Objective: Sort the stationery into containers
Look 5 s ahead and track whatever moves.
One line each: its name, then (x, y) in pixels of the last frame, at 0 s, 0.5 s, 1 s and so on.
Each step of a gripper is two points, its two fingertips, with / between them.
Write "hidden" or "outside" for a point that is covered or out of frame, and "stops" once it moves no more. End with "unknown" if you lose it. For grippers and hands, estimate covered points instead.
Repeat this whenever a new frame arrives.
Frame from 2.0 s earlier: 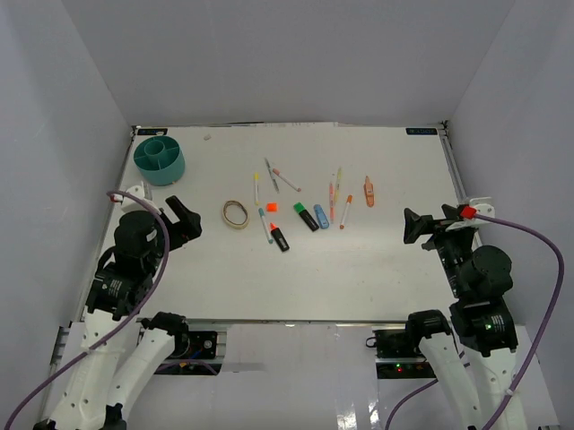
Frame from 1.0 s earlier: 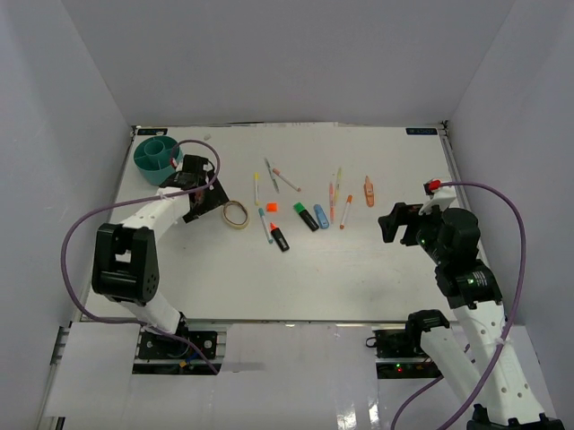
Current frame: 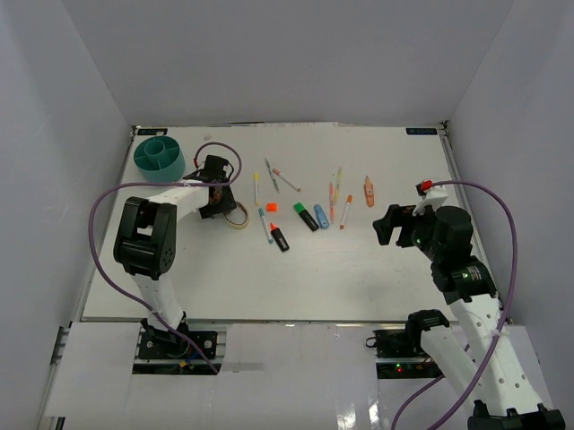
masking tape roll: (236, 215) (231, 210) hidden hidden (144, 138) (144, 140) (144, 143) (149, 145) (152, 147) stops
robot's left gripper: (212, 215)/(228, 210) (216, 208)/(218, 207) (178, 165)/(179, 164) (140, 131)/(141, 130) (136, 144)/(137, 144) (137, 146)/(138, 146) (139, 143)/(140, 142) (146, 146)/(146, 146) stops

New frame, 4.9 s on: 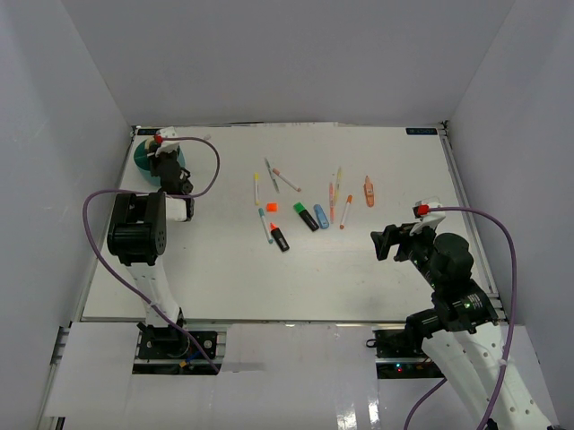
masking tape roll: (153, 148) (155, 150) (157, 151) (159, 151) (160, 151) (160, 151) (160, 151) (160, 151) (161, 152) (153, 144) (159, 133)
robot's left gripper: (147, 148)/(148, 148) (147, 149)/(152, 148) (141, 153)/(145, 151) (142, 153)/(152, 151) (120, 129)/(134, 122) (131, 153)/(143, 144) (137, 157)/(150, 149) (142, 159)/(153, 152) (145, 154)/(149, 152) (142, 150)/(144, 149) (147, 124)/(149, 123)
robot's right gripper: (372, 232)/(401, 225) (372, 232)/(401, 225) (372, 233)/(401, 225) (372, 231)/(401, 224) (371, 232)/(399, 223) (365, 235)/(392, 224) (361, 237)/(387, 226) stops

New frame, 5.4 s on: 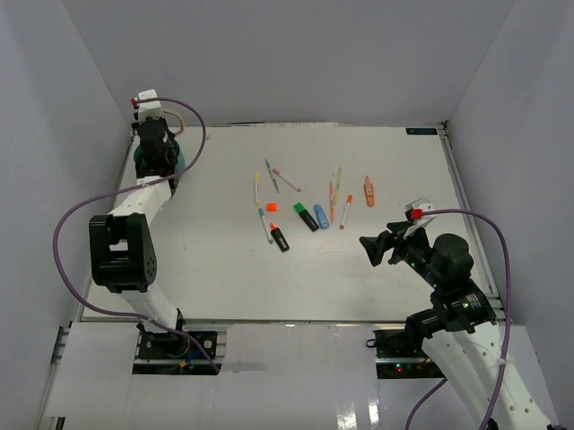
masking tape roll: (170, 123) (180, 133) (172, 135) (164, 137) (161, 137) (160, 140) (161, 142) (165, 147) hidden hidden hidden
robot's left gripper: (146, 120)/(149, 119) (158, 125)/(161, 125) (152, 131)/(155, 131) (153, 136)/(156, 136) (150, 134)/(152, 134) (148, 141)/(150, 141) (149, 140)/(152, 140) (153, 145)/(156, 145) (150, 146)/(161, 146) (152, 145)/(165, 145) (153, 146)/(169, 147)

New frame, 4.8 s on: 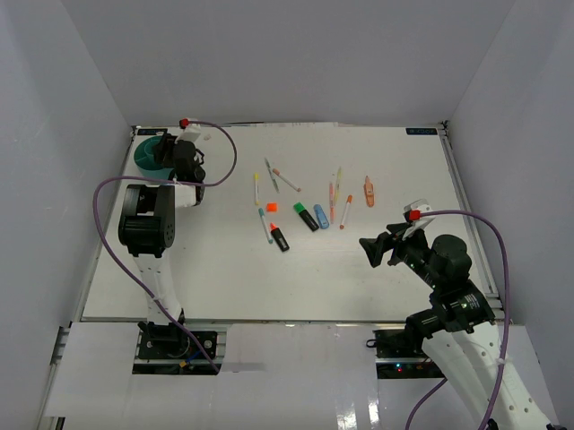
white marker with orange cap: (345, 211) (345, 211) (345, 211) (345, 211) (345, 211) (345, 211) (345, 211) (346, 212) (348, 215) (351, 218) (327, 213)
robot's left gripper: (153, 146)/(168, 147) (152, 143)/(170, 144) (151, 146)/(173, 146) (147, 137)/(172, 135) (156, 140)/(182, 137) (174, 150)/(201, 142) (193, 197)/(217, 190) (194, 199)/(218, 191) (194, 201)/(218, 193) (208, 203)/(229, 195) (255, 198)/(273, 190)
robot's right gripper: (360, 239)/(385, 226) (360, 239)/(385, 226) (360, 239)/(386, 226) (360, 239)/(386, 225) (360, 239)/(385, 226) (357, 230)/(382, 219) (345, 208)/(373, 203) (335, 215)/(361, 213) (339, 216)/(355, 217) (352, 223)/(354, 223) (319, 215)/(321, 215)

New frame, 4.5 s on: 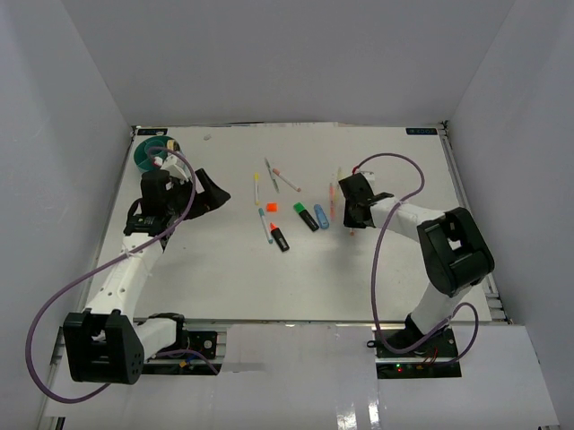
white marker with orange cap: (351, 218) (326, 213) (302, 209) (294, 206) (247, 190) (148, 167) (139, 158) (146, 166) (148, 167) hidden hidden
robot's left gripper: (208, 204)/(229, 195) (255, 198)/(273, 190) (283, 193)/(300, 188) (294, 192)/(296, 191) (245, 173)/(248, 172) (129, 153)/(131, 150) (119, 148)/(121, 145) (129, 160)/(137, 150) (123, 159)/(141, 138) (152, 191)/(173, 173) (176, 205)/(200, 193)
robot's right gripper: (352, 223)/(354, 223) (319, 215)/(320, 215) (302, 214)/(303, 213) (297, 215)/(301, 212) (292, 224)/(313, 208) (300, 234)/(321, 218) (299, 238)/(320, 221) (299, 241)/(319, 224) (290, 223)/(314, 207) (260, 233)/(277, 221) (263, 239)/(274, 232)

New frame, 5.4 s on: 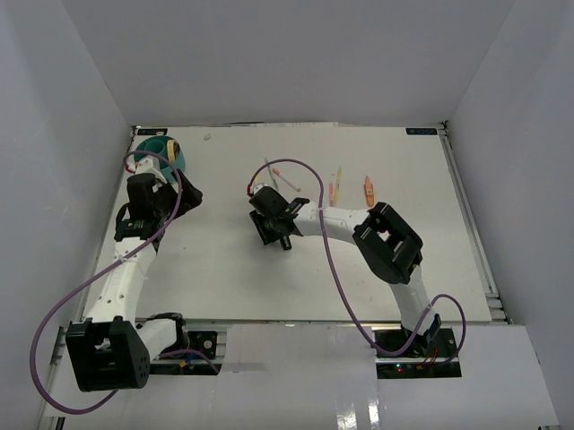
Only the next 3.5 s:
white marker with blue cap: hidden hidden (249, 219) (246, 219) (202, 197) (151, 167) (145, 161) (150, 164)
robot's left gripper: (176, 205)/(200, 193) (194, 207)/(214, 194) (232, 214)/(250, 202) (245, 206)/(247, 204) (205, 182)/(208, 180) (132, 154)/(134, 151) (125, 147)/(127, 144) (127, 161)/(138, 145)
robot's right gripper: (265, 239)/(273, 234) (272, 242)/(274, 241) (256, 230)/(258, 228) (254, 229)/(256, 227) (254, 234)/(275, 216) (279, 228)/(301, 213) (285, 229)/(306, 213) (284, 230)/(305, 214)

